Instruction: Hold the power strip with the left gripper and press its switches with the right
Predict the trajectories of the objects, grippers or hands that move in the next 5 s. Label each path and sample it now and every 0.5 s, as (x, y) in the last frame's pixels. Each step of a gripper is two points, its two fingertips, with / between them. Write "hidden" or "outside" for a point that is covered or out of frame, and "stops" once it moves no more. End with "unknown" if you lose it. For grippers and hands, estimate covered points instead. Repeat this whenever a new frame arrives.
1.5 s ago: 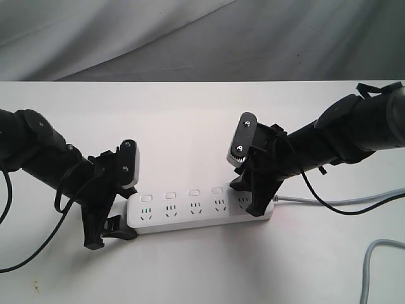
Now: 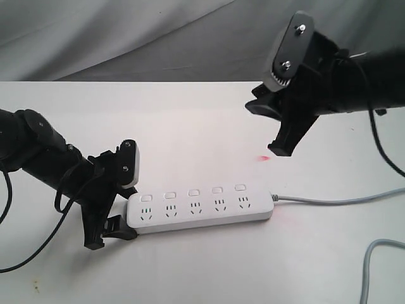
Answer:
robot's left gripper: (136, 199)/(134, 236) (136, 199)/(134, 236) (136, 199)/(134, 236) (136, 199)/(134, 236) (136, 199)/(134, 236) (136, 199)/(134, 236) (136, 199)/(134, 236) (136, 199)/(134, 236) (136, 199)/(134, 236) (121, 140)/(129, 195) outside/(50, 51)
robot's right gripper: (251, 104)/(258, 91) (332, 111)/(332, 111) (378, 132)/(378, 132) outside outside outside outside stops

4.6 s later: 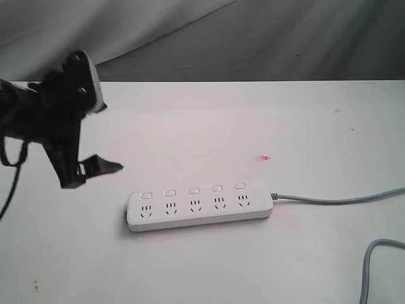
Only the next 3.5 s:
robot's left gripper: (108, 111)/(122, 171) outside/(15, 41) outside outside outside outside outside outside

